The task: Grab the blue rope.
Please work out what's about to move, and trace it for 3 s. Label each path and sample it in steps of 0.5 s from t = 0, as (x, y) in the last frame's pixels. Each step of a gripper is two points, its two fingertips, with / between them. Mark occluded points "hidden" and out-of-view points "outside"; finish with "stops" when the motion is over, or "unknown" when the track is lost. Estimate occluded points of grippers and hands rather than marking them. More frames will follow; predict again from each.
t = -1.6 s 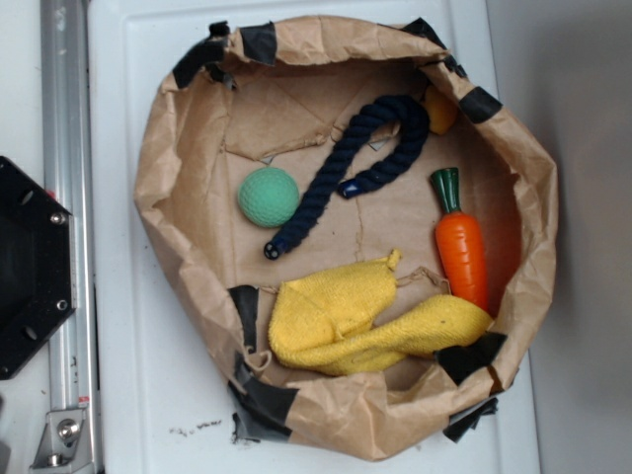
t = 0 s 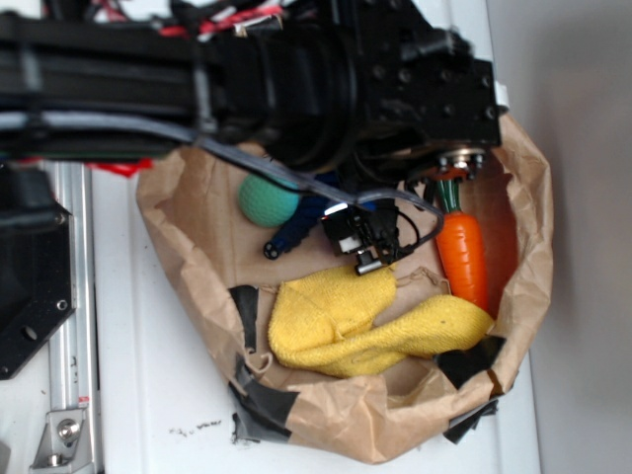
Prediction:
dark blue rope: (357, 162) (357, 162) (357, 163) (356, 170) (363, 179) (361, 187) (346, 198)
green ball: (269, 197) (269, 197) (268, 196) (269, 199) (279, 200) (282, 199) (273, 195)
orange toy carrot: (460, 247) (460, 247) (460, 247) (460, 247) (471, 253) (472, 257) (470, 261)
black robot gripper: (348, 150)/(397, 130) (349, 150)/(399, 130) (343, 138)/(393, 121) (357, 129)/(402, 112) (398, 150)/(435, 127) (410, 167)/(443, 140) (396, 186)/(438, 155)

